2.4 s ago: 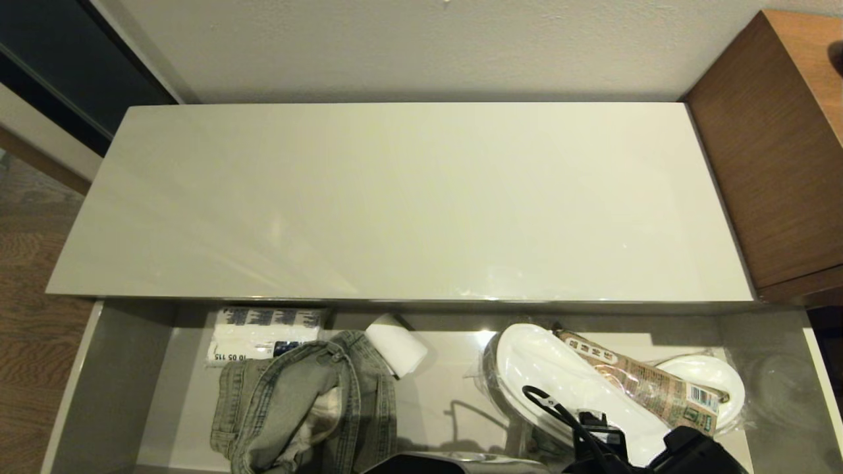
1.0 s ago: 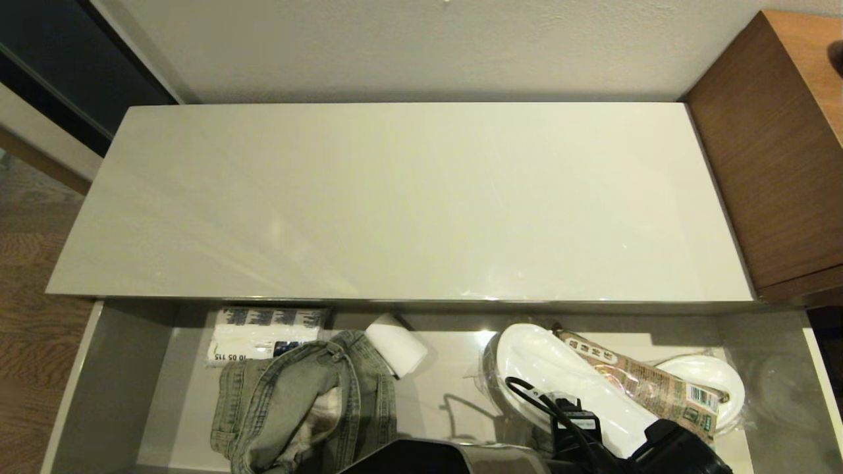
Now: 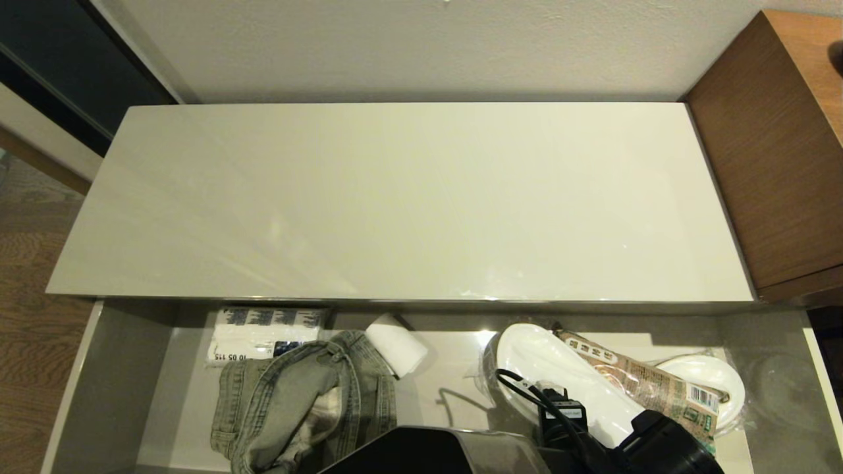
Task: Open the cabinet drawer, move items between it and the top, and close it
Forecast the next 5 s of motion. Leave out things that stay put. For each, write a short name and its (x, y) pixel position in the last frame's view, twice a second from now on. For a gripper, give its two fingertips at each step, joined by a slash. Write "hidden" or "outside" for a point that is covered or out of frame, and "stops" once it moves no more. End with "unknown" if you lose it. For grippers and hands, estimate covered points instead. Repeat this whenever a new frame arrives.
left gripper: (605, 456)/(562, 450) (601, 456)/(561, 451) (590, 449)/(558, 445) (592, 453)/(571, 450) (595, 457)/(582, 454) (607, 463)/(595, 461) outside outside outside (529, 298)/(519, 292) (422, 240)/(413, 235)

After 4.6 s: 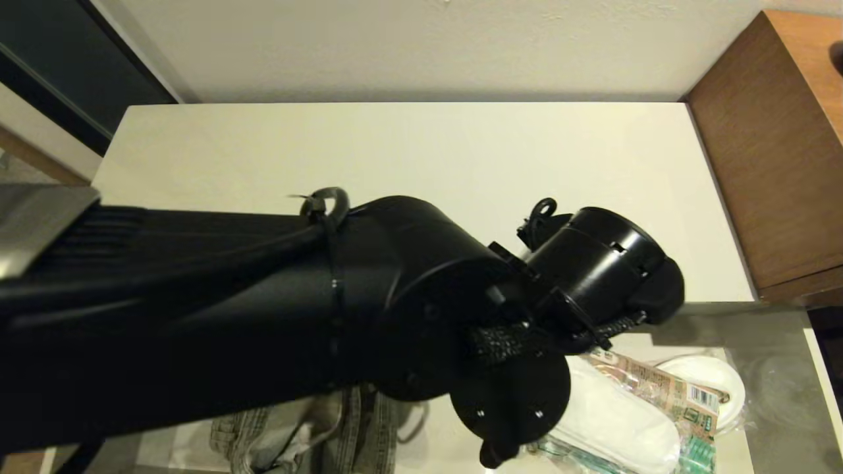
left gripper: (529, 298)/(519, 292) (395, 226)/(386, 221) (252, 142)/(242, 142) outside outside outside outside outside outside outside outside

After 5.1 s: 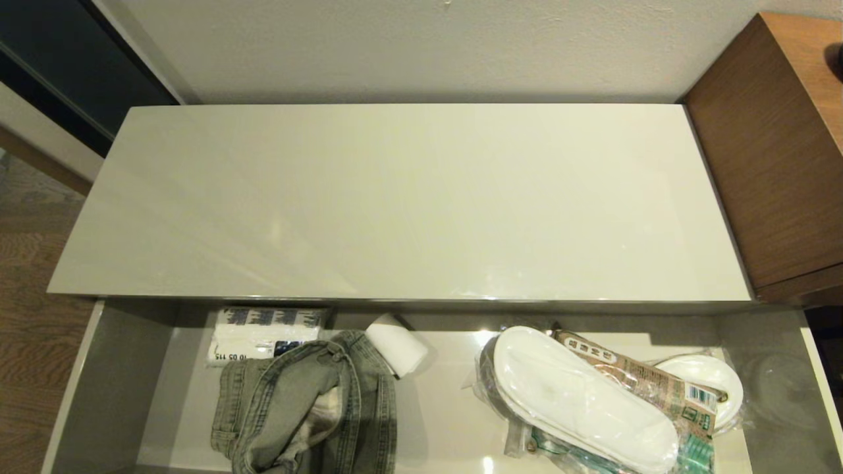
right gripper: outside outside outside outside outside outside outside outside outside (669, 387)/(666, 466) (660, 389)/(650, 464)

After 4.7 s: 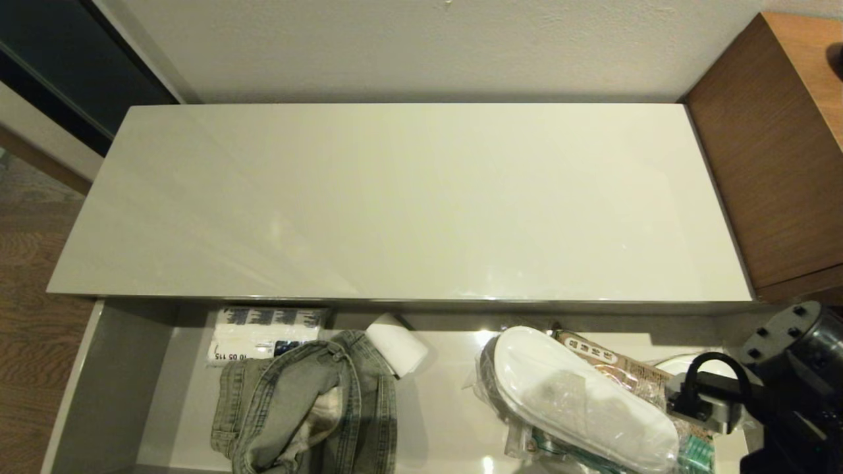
right gripper: (669, 387)/(666, 466) (654, 390)/(641, 464) (622, 395)/(610, 466) (608, 403)/(596, 468) (595, 411)/(581, 470) (584, 418)/(571, 472) (577, 426)/(570, 473) (575, 428)/(571, 472) (579, 418)/(576, 470) (583, 408)/(580, 468) (592, 394)/(587, 462)

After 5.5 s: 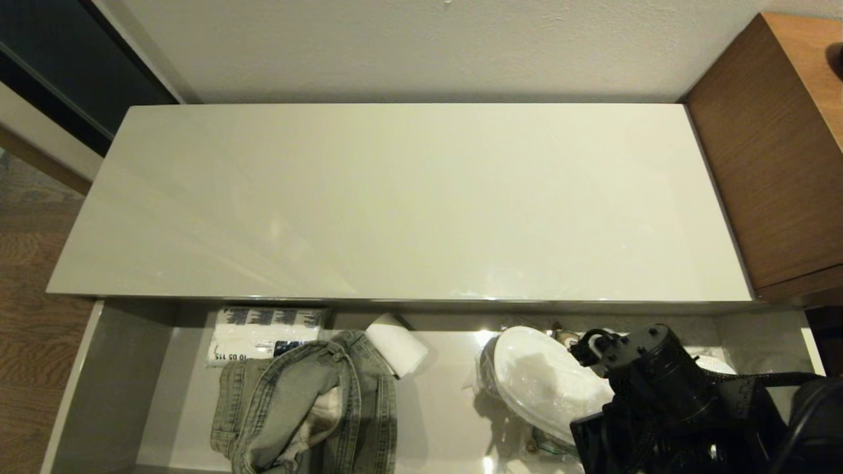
right gripper: (615, 371)/(599, 444) (605, 373)/(586, 443) (594, 374)/(574, 442) (585, 376)/(563, 442) (575, 382)/(562, 452) (571, 385)/(561, 455) (580, 377)/(558, 444) (582, 375)/(556, 439) (581, 374)/(554, 438) stops

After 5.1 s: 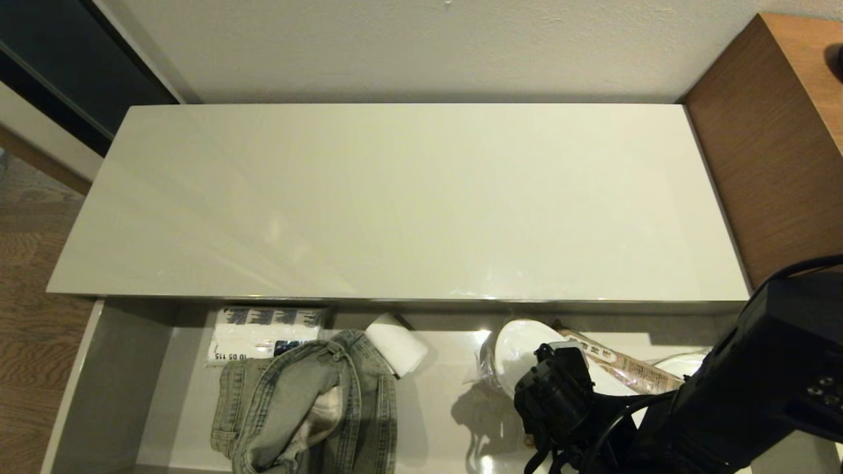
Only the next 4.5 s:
white slippers in plastic wrap: (582, 394) (582, 394) (581, 392) (585, 387) (608, 383) (649, 385) (689, 388) (718, 383) (733, 354) (742, 307)
right gripper: (574, 370)/(549, 433) (573, 373)/(551, 429) (569, 384)/(556, 416) (574, 384)/(565, 403) (604, 378)/(596, 395) (655, 378)/(647, 396) (700, 385)/(694, 403) (729, 385)/(724, 402) (742, 350)/(737, 368) (745, 293)/(740, 311)

